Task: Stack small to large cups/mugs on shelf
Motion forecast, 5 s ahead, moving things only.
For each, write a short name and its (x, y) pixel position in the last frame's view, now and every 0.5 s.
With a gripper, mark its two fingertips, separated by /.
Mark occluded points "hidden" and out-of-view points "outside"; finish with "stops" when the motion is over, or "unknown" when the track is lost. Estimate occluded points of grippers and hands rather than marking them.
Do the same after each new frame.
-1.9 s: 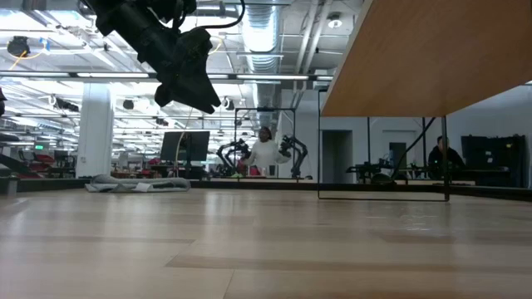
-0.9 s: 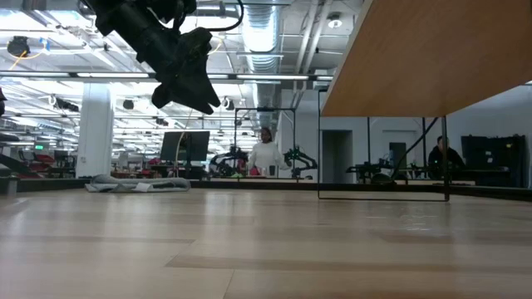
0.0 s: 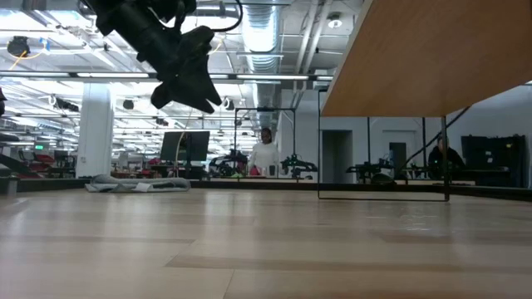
robot's left gripper: (212, 113)/(217, 106) (235, 85)/(240, 79) (225, 48)/(229, 41) (210, 52)/(215, 47) (207, 60)/(211, 55) (189, 70)/(193, 66) (166, 67)/(170, 62) (163, 85)/(167, 82) (160, 95)/(163, 93) (152, 110)/(154, 107) (160, 98)/(161, 96)
robot's right gripper: outside outside outside (463, 8)/(463, 23) (458, 28)/(464, 36) (462, 42)/(470, 48) (453, 39)/(457, 48) (457, 44)/(471, 45) (445, 68)/(469, 64) (469, 67)/(496, 57) (511, 60)/outside

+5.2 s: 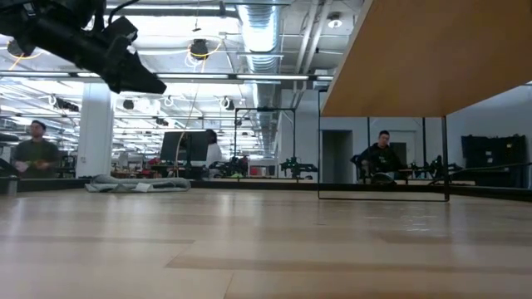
robot's left gripper: (164, 91)/(165, 89) (170, 76)/(171, 75) (159, 89)/(162, 89) (148, 91)/(151, 90) (140, 101)/(142, 100) stops
robot's right gripper: (495, 61)/(524, 55) (457, 77)/(479, 73) (439, 85)/(457, 82) (436, 91)/(453, 90) (433, 98)/(450, 97) (433, 108)/(449, 107) (432, 107)/(448, 106) (428, 110)/(445, 109) (427, 119)/(444, 117) stops

